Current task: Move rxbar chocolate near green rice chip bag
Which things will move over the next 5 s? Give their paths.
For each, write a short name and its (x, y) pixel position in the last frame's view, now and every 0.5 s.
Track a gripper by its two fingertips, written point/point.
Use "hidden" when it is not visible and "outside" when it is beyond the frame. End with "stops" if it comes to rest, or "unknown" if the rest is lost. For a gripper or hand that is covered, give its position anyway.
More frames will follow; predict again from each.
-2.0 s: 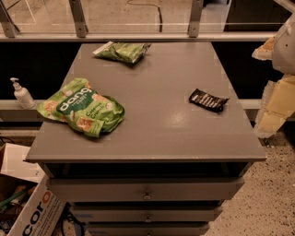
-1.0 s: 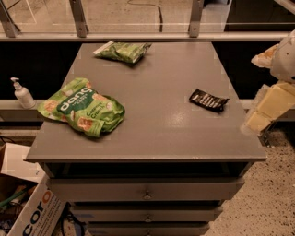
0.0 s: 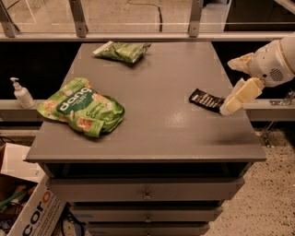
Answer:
black rxbar chocolate bar: (208, 100) (208, 100) (208, 100) (208, 100) (208, 100) (207, 99) (207, 98) (206, 91) stops
robot gripper: (229, 64)/(223, 112) (229, 65)/(222, 112) (234, 70)/(224, 115) (237, 77)/(224, 116) (232, 83)/(220, 115) (227, 87)/(217, 113) (224, 88)/(216, 107) (224, 88)/(220, 100) stops

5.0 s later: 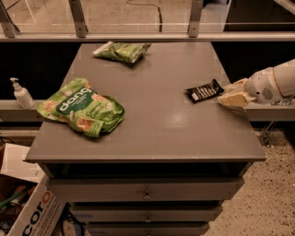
robot gripper: (224, 88)/(219, 100) (223, 89)/(219, 100) (221, 91)/(215, 109) (228, 73)/(221, 108) (228, 59)/(221, 101) (229, 61)/(222, 103) (230, 64)/(222, 106) (233, 68)/(223, 108) (231, 71)/(220, 109) (221, 76)/(211, 109) (213, 77)/(205, 99)

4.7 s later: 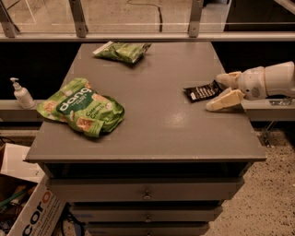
black rxbar chocolate bar: (203, 92) (202, 90) (201, 88) (198, 86) (192, 80) (189, 80) (186, 81) (162, 82) (147, 88) (138, 95) (135, 102)
robot gripper: (217, 77)/(208, 107) (211, 77)/(204, 95) (205, 74)/(202, 84) (200, 70)/(200, 75) (194, 62)/(194, 68) (191, 63)/(192, 68) (189, 63)/(189, 69) (166, 65)/(166, 71) (150, 70)/(150, 76) (140, 78)/(141, 83) (138, 85)/(138, 91)

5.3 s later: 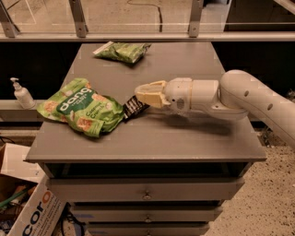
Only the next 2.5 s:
robot gripper: (136, 89)/(136, 95) (141, 86)/(135, 102) (146, 84)/(133, 109) (157, 80)/(140, 112) (179, 74)/(163, 108) (195, 70)/(178, 106)

